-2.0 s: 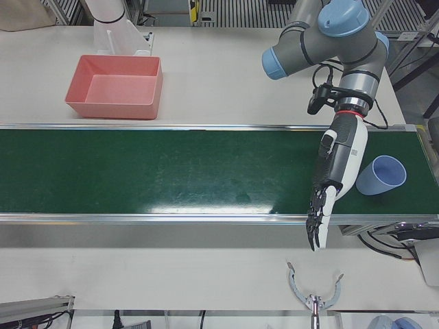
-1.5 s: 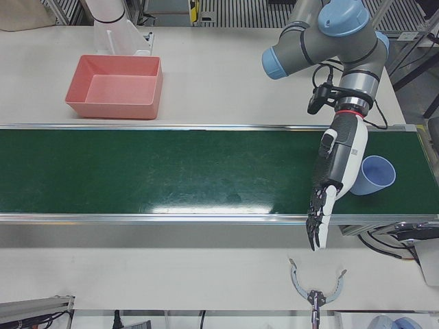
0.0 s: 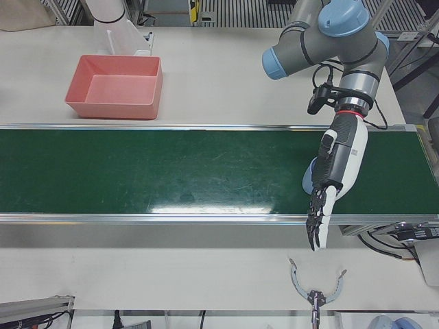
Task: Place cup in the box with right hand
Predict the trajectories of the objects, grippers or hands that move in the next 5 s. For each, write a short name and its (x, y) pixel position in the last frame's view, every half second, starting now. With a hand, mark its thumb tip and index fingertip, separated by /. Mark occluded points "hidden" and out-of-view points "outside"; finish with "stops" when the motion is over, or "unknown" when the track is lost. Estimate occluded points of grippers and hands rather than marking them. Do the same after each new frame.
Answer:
blue plastic cup: (324, 175) (310, 175) (296, 175) (282, 175) (268, 174) (253, 174) (238, 174) (222, 174) (207, 174) (191, 174) (174, 173)

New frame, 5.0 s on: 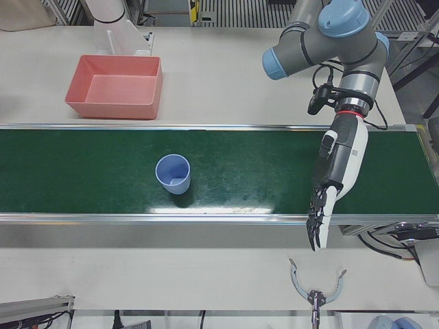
blue plastic cup: (173, 173) (158, 173) (142, 173) (127, 173) (112, 173) (100, 173) (87, 173) (74, 173) (58, 173) (44, 173) (29, 173)

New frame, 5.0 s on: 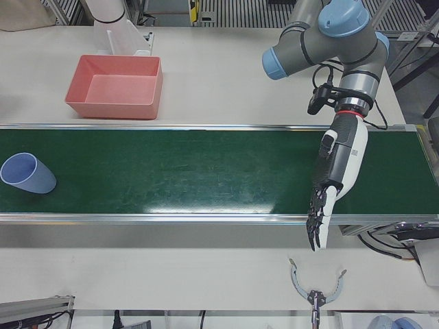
blue plastic cup: (28, 173) (12, 173) (5, 173) (0, 173) hidden hidden hidden hidden hidden hidden hidden

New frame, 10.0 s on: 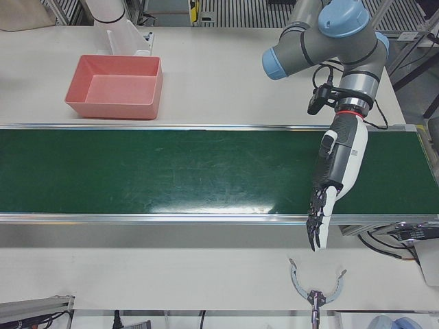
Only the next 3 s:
blue plastic cup: hidden hidden (80, 57) (111, 81) (120, 84) (119, 77) (118, 74)
left robot hand: outside outside (87, 43)/(104, 71) (77, 28)/(106, 69) outside outside outside

